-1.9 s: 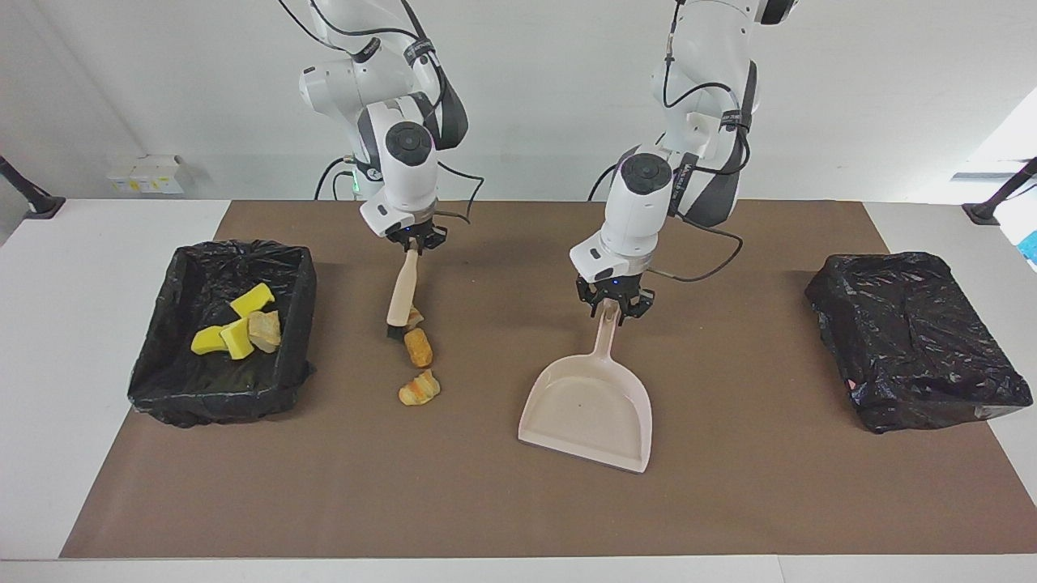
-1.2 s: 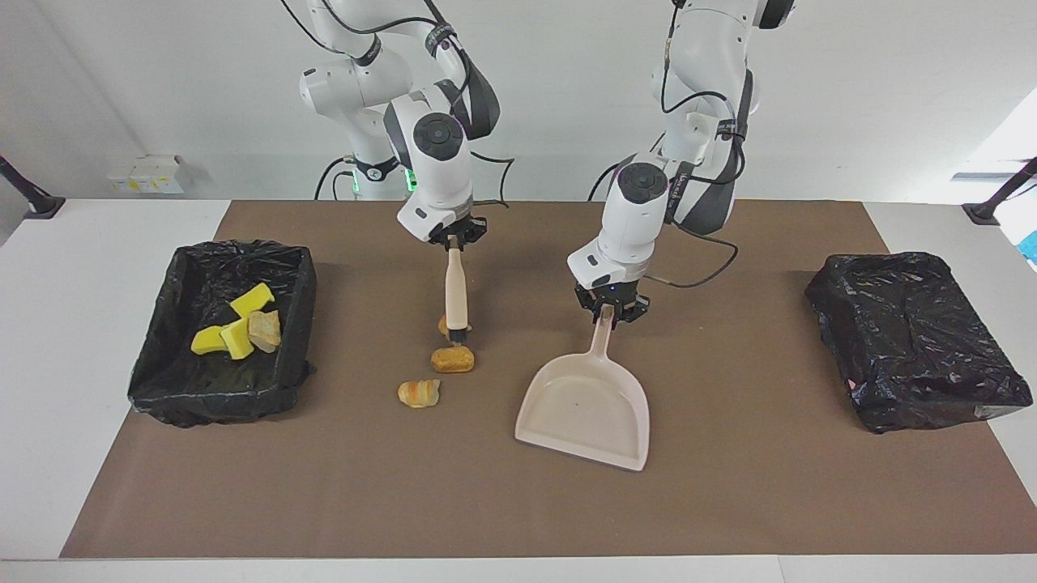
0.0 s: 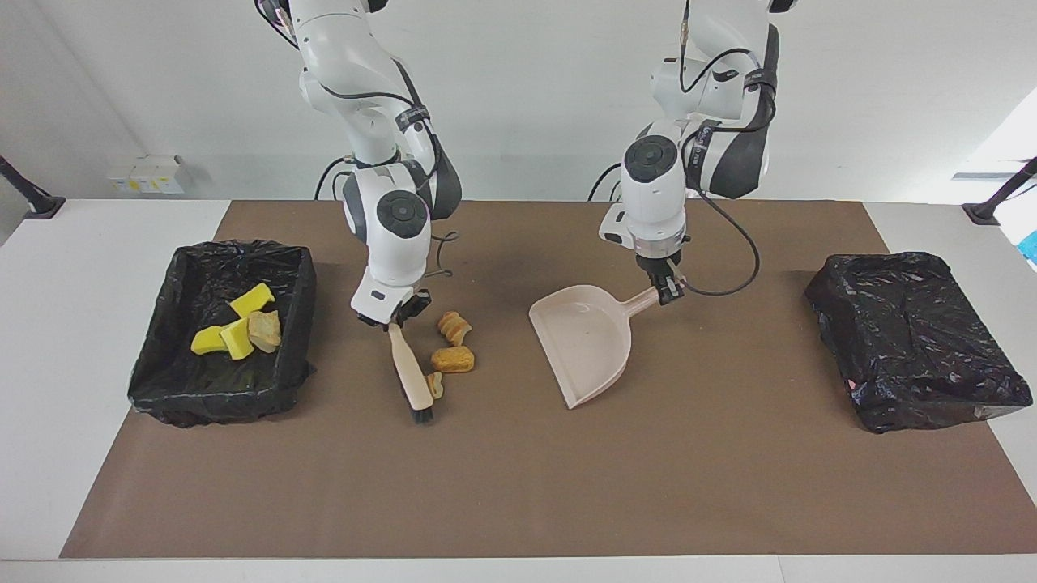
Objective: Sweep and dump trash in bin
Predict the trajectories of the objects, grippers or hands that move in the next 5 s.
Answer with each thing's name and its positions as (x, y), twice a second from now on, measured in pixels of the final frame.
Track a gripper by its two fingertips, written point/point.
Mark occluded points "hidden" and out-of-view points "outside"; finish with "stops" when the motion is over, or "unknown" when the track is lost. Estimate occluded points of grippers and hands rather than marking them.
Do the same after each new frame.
beige hand brush with black bristles: (410, 371) (418, 353) (410, 326) (412, 321) (456, 313) (529, 292) (543, 286) (504, 277) (516, 264) (525, 252) (512, 252)
pale pink dustpan: (587, 340) (577, 318) (577, 316) (577, 318) (575, 321) (575, 321) (574, 323) (573, 325) (566, 324) (559, 320) (568, 309)
small striped croissant: (454, 327) (454, 326) (455, 324) (458, 324) (485, 320) (579, 306) (586, 307) (583, 309) (575, 308) (569, 306) (578, 295)
golden oval bread roll: (452, 360) (462, 351) (465, 348) (468, 348) (502, 345) (577, 346) (590, 345) (586, 350) (578, 349) (570, 347) (580, 336)
pale cut pastry piece: (431, 385) (442, 374) (434, 358) (436, 356) (478, 352) (554, 339) (574, 334) (573, 335) (563, 335) (554, 333) (564, 322)
robot's left gripper: (658, 291)/(666, 303) (651, 281)/(656, 293) (651, 280)/(656, 292) (649, 282)/(655, 294) (649, 283)/(654, 295) (648, 283)/(654, 294) (647, 285)/(653, 297) (646, 292)/(652, 303) (637, 299)/(643, 310) (640, 292)/(645, 304) (645, 282)/(649, 294)
robot's right gripper: (385, 328)/(397, 326) (404, 309)/(416, 307) (402, 275)/(413, 275) (405, 279)/(416, 279) (444, 273)/(455, 272) (516, 256)/(527, 254) (531, 247)/(542, 245) (488, 233)/(500, 231) (513, 213)/(524, 212) (514, 216)/(526, 215) (494, 214)/(506, 213)

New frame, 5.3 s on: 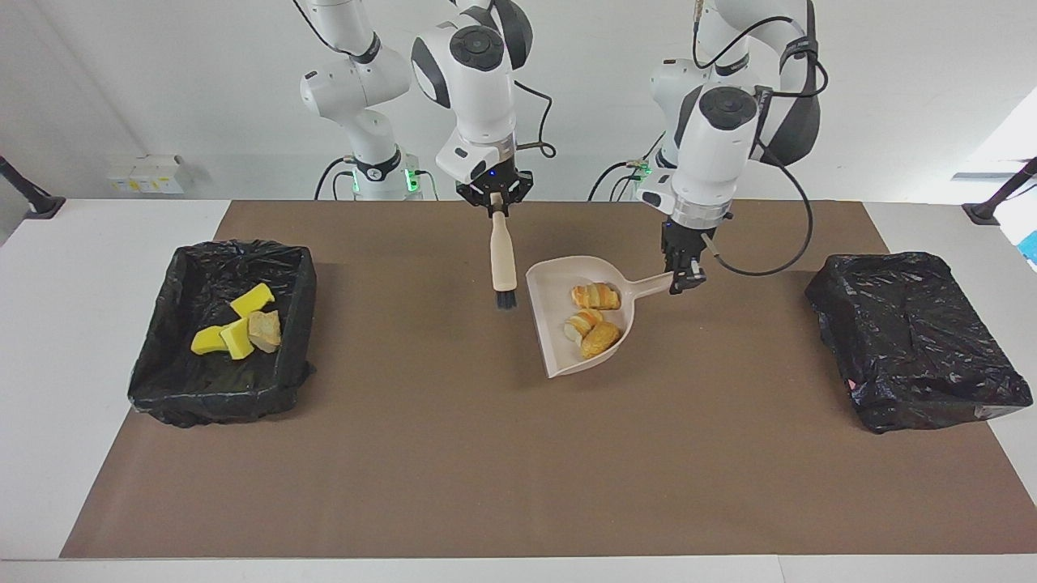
beige hand brush with black bristles: (502, 254) (518, 254) (555, 251) (572, 249) stops
pale pink dustpan: (583, 311) (691, 304) (834, 288) (901, 280) (944, 276) (989, 266) (954, 287) (905, 315) (768, 350) (643, 382) (592, 395)
small striped croissant: (595, 296) (698, 283) (832, 267) (895, 259) (896, 276) (896, 294) hidden hidden hidden (896, 296) (896, 296)
golden oval bread roll: (599, 338) (717, 334) (867, 316) (937, 307) (926, 320) (915, 325) hidden hidden hidden (914, 324) (914, 324)
pale cut pastry piece: (582, 324) (691, 319) (833, 301) (899, 294) (892, 304) (880, 312) hidden hidden hidden (878, 313) (878, 313)
robot's left gripper: (669, 280)/(675, 292) (780, 257)/(790, 271) (930, 231)/(946, 243) (1029, 230)/outside outside outside outside (915, 258)/(934, 269) (719, 278)/(736, 284) (609, 310)/(625, 312) (571, 315)/(587, 316)
robot's right gripper: (492, 215)/(504, 214) (505, 216)/(517, 214) (547, 216)/(557, 216) (558, 219)/(572, 218) (543, 212)/(584, 210) (478, 217)/(526, 208) (357, 246)/(411, 232) (268, 257)/(328, 248) (236, 233)/(296, 232) (241, 230)/(300, 229) (246, 228)/(306, 227)

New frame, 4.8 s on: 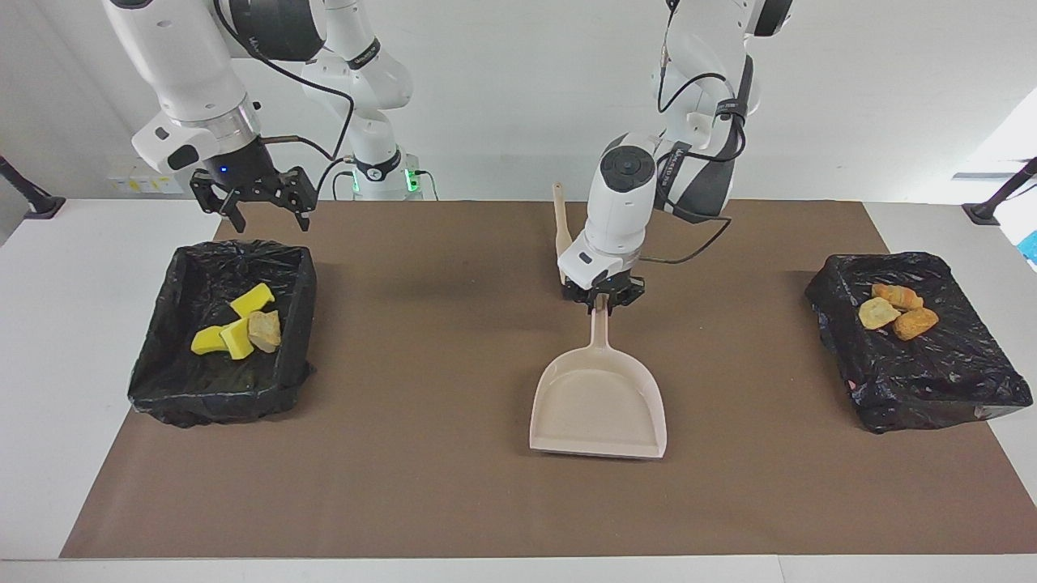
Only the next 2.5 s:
pale pink dustpan: (598, 397) (581, 393) stops
robot's left gripper: (577, 312)/(593, 313) (564, 312)/(580, 313) (558, 312)/(600, 311) (642, 285)/(691, 281) (728, 216)/(783, 216) (792, 174)/(851, 178)

